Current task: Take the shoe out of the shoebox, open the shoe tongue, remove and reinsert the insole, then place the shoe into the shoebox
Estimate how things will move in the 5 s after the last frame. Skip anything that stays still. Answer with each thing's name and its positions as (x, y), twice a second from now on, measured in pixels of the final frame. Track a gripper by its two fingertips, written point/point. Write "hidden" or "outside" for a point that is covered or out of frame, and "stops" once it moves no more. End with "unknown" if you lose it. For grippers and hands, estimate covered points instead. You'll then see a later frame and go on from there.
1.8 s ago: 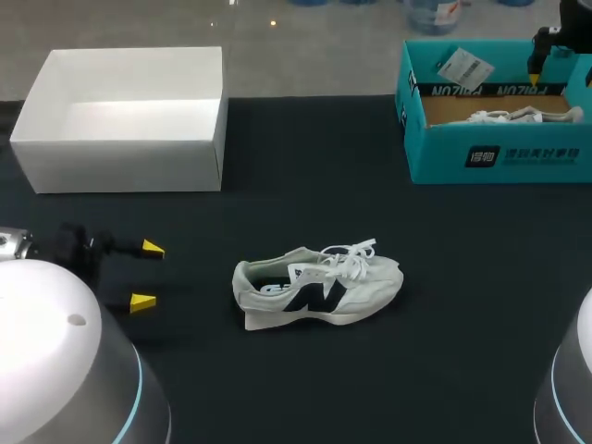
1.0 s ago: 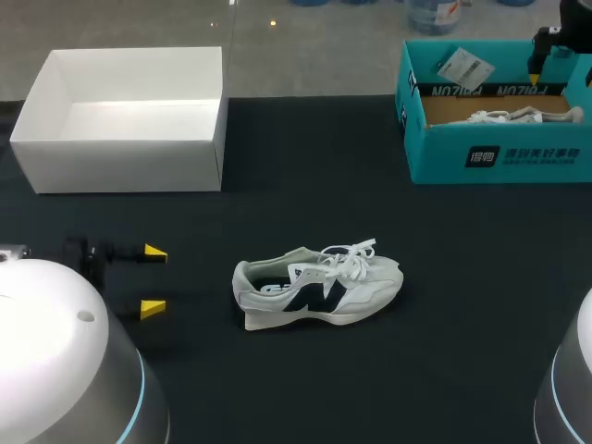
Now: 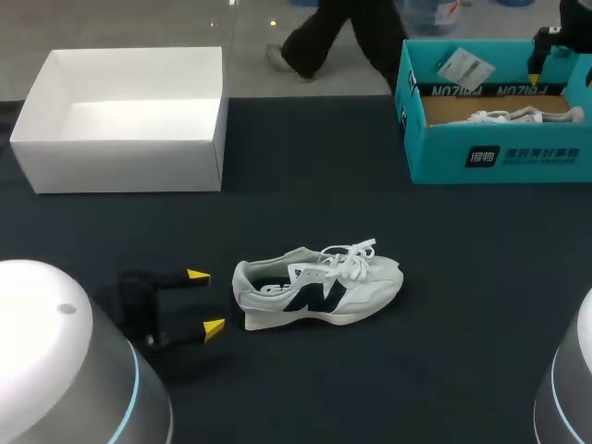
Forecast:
robot's left gripper: (208, 283)/(221, 323) (225, 281)/(240, 317) (240, 280)/(256, 316) (253, 278)/(268, 314) (259, 280)/(269, 314) (257, 274)/(263, 308) (256, 273)/(260, 307) (256, 273)/(260, 307) (255, 272)/(259, 311) (249, 270)/(252, 308) (229, 266)/(231, 305)

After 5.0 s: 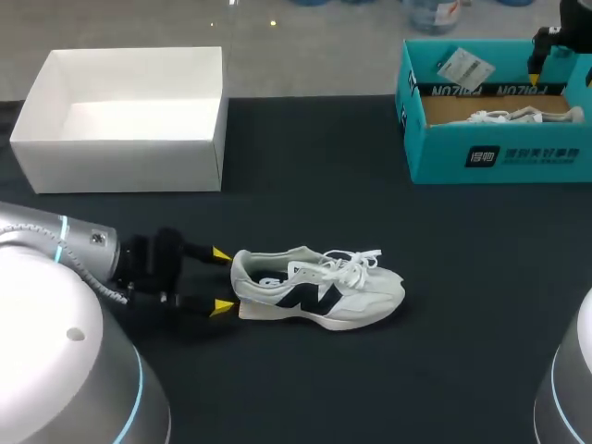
robot's left gripper: (229, 266)/(231, 305) (223, 266)/(226, 306) (224, 266)/(226, 306) (223, 266)/(226, 306) (223, 266)/(226, 306) (223, 266)/(226, 306) (223, 266)/(226, 306) (223, 266)/(226, 306) (223, 266)/(226, 306) (221, 262)/(224, 302) (226, 245)/(224, 288)

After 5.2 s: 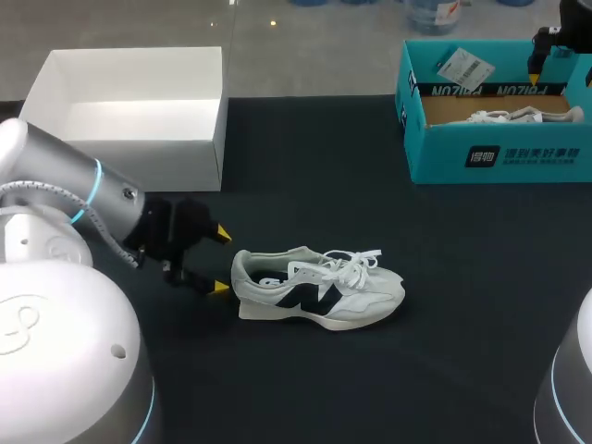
robot's left gripper: (226, 245)/(224, 287) (223, 247)/(220, 291) (229, 244)/(227, 288) (235, 243)/(230, 284) (236, 243)/(231, 284) (236, 243)/(231, 284) (225, 244)/(223, 284) (219, 251)/(213, 289) (218, 254)/(210, 293) (223, 260)/(214, 296) (228, 263)/(220, 300)

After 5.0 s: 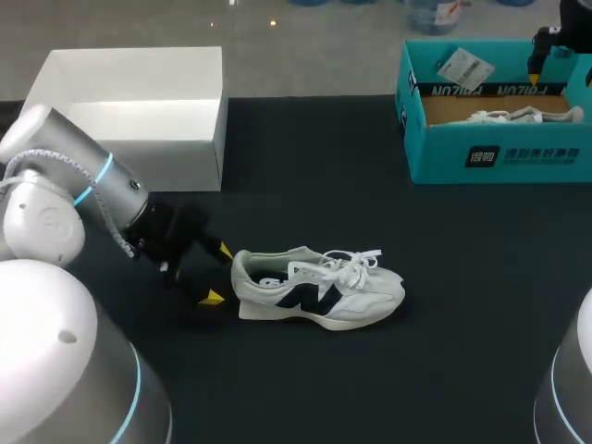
robot's left gripper: (228, 263)/(220, 300) (236, 269)/(229, 304) (250, 274)/(242, 308) (257, 276)/(251, 310) stops
robot's right gripper: (535, 82)/(584, 83) (535, 82)/(584, 83) (535, 82)/(584, 83) (535, 82)/(584, 83) (535, 82)/(584, 83) (535, 82)/(584, 83) (535, 82)/(584, 83) (532, 81)/(580, 83) (499, 98)/(549, 104) (454, 136)/(502, 144) (408, 167)/(457, 174)

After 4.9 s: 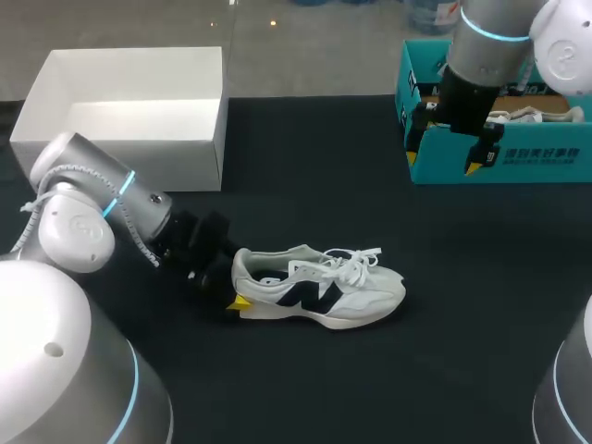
robot's right gripper: (416, 162)/(464, 171) (397, 170)/(445, 178) (397, 170)/(445, 178) (374, 188)/(424, 192) (338, 214)/(390, 215) (303, 237)/(355, 238) (281, 262)/(332, 263) (280, 271)/(329, 268) (284, 279)/(332, 275) (293, 277)/(340, 271) (315, 268)/(329, 266)

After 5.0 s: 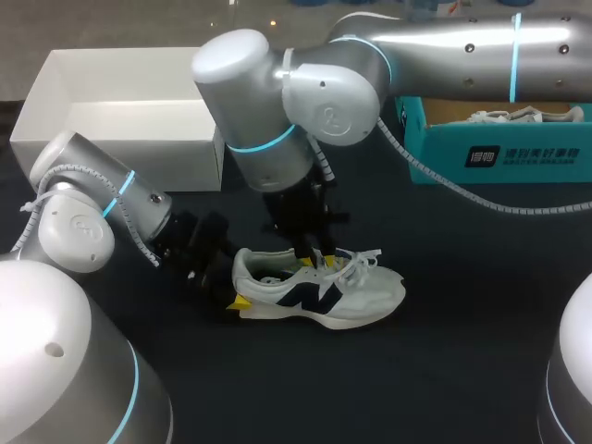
robot's right gripper: (315, 268)/(329, 266) (327, 259)/(329, 259) (357, 257)/(358, 256) (378, 271)/(379, 271) (383, 291)/(396, 293) (374, 290)/(411, 295) (354, 263)/(406, 265) (325, 241)/(379, 232) (295, 251)/(342, 227) (301, 255)/(335, 223) (302, 242)/(313, 209)

